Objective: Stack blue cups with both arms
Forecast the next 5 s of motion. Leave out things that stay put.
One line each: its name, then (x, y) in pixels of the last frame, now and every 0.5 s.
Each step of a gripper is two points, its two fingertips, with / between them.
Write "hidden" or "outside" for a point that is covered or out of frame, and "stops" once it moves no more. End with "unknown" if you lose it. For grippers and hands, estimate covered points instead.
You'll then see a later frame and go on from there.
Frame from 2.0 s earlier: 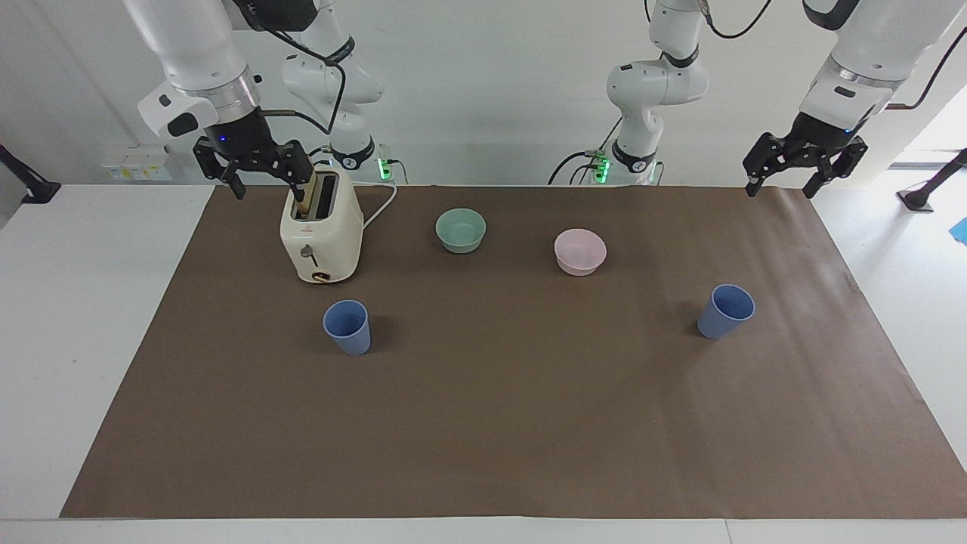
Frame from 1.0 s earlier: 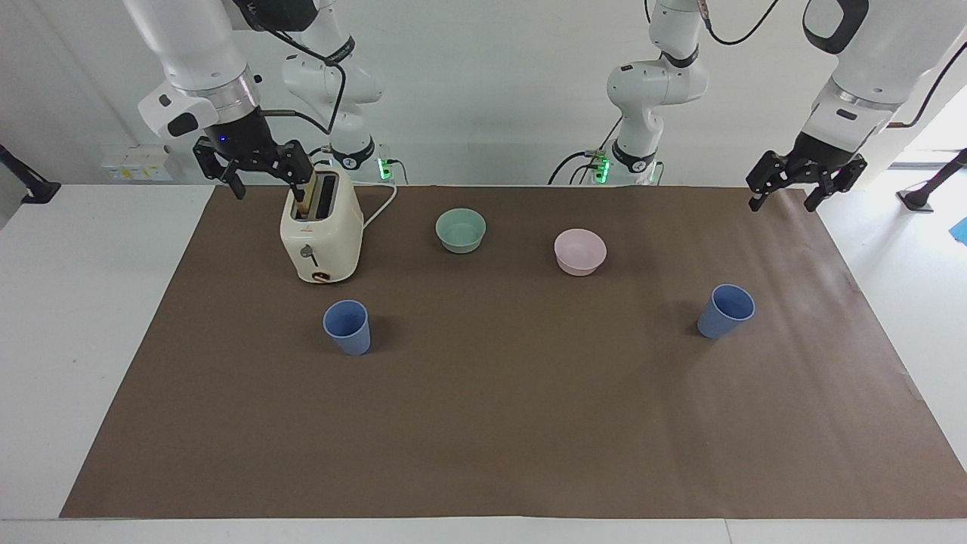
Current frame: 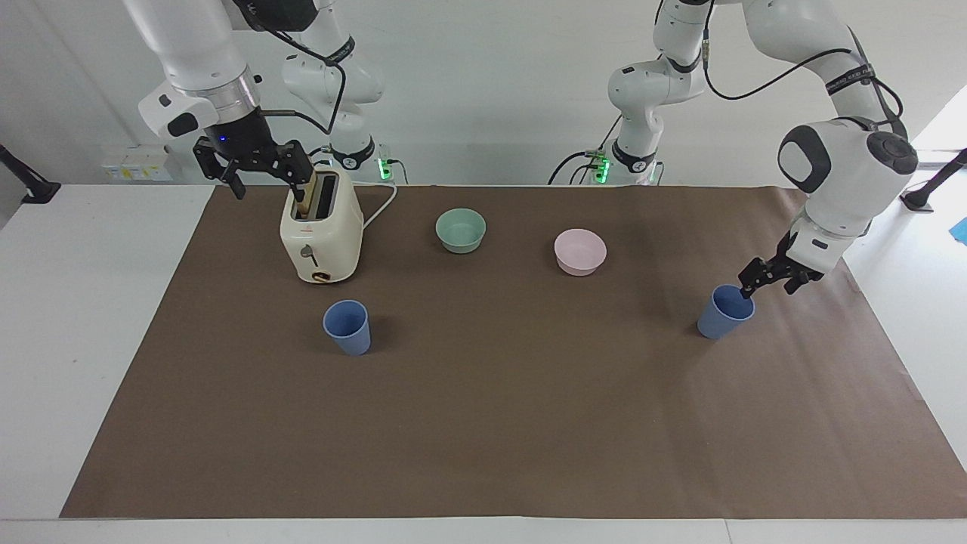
blue cup: (727, 311) (727, 311) (732, 315) (714, 317) (631, 308) (549, 310) (523, 316) stops
robot's left gripper: (748, 297)/(788, 292) (735, 310)/(771, 305) (747, 312)/(751, 311) (758, 311)/(760, 310) (647, 299)/(650, 298) (556, 310)/(559, 309) (537, 311)/(539, 311) (533, 314)/(542, 313) (559, 318)/(600, 308) (654, 303)/(698, 294) (710, 277)/(760, 278)
robot's right gripper: (244, 195)/(299, 198) (244, 195)/(299, 198) (244, 195)/(299, 198) (244, 195)/(299, 198) (244, 195)/(299, 198) (244, 195)/(299, 198) (244, 195)/(299, 198) (244, 196)/(299, 198) (258, 230)/(310, 233) (276, 282)/(323, 284) (286, 310)/(330, 311)

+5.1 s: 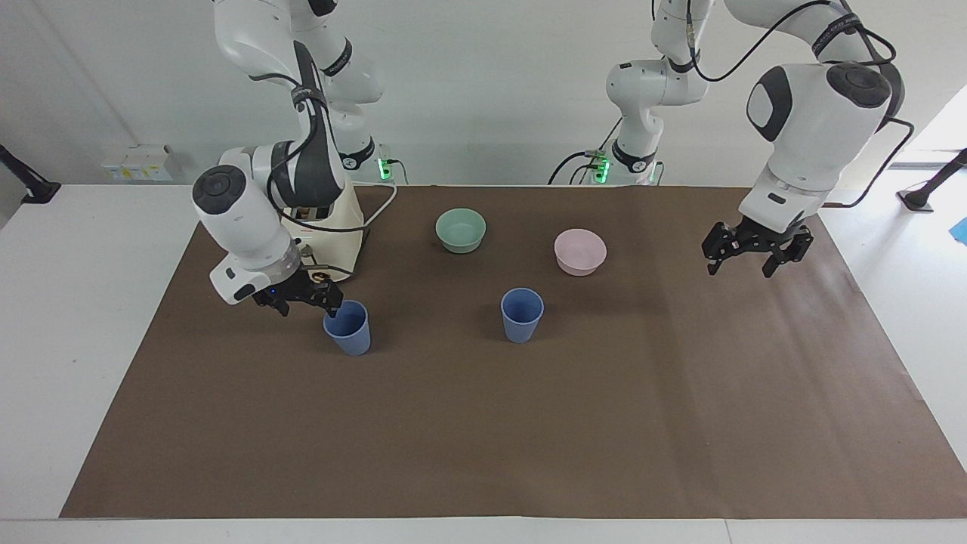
blue cup: (348, 326) (348, 326) (348, 326) (367, 316) (400, 300) (456, 283) (496, 273) (523, 281) (526, 289) (524, 294) (523, 301)
robot's left gripper: (715, 272)/(766, 274) (736, 229)/(791, 232) (748, 188)/(805, 191) (745, 183)/(801, 186) (740, 182)/(795, 184) stops
robot's right gripper: (287, 312)/(332, 314) (302, 326)/(342, 327) (327, 329)/(336, 329) (325, 317)/(327, 317) (376, 300)/(377, 300) (434, 282)/(436, 282) (476, 269)/(478, 269) (502, 278)/(503, 278) (505, 287)/(507, 287) (504, 291)/(505, 291) (502, 300)/(504, 300)

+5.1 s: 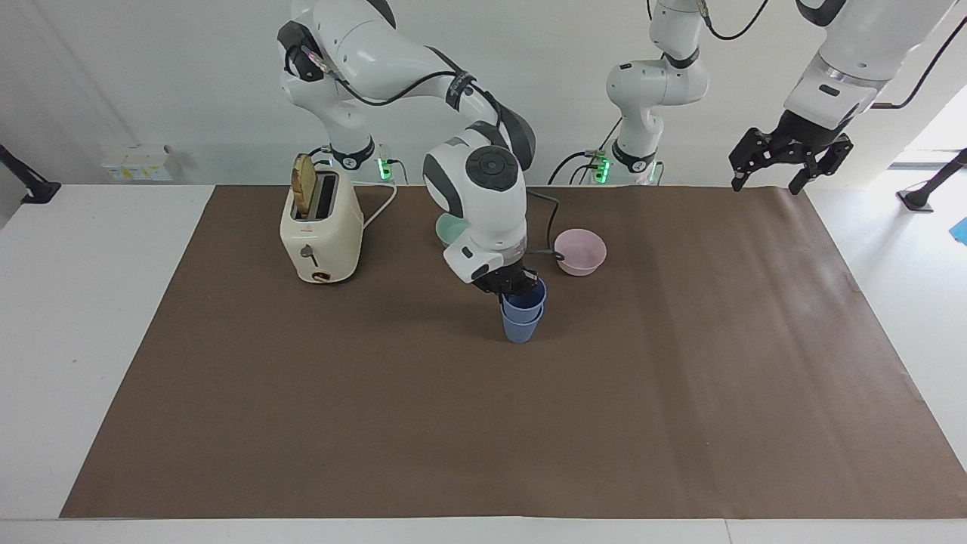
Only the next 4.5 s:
robot's right gripper: (502, 301)/(504, 301) (503, 302)/(504, 302) (500, 302)/(507, 303) (486, 294)/(506, 297) (433, 263)/(480, 270) (309, 255)/(365, 250) (265, 214)/(324, 211) (262, 184)/(320, 182) (236, 176)/(293, 176) (234, 170)/(290, 170)

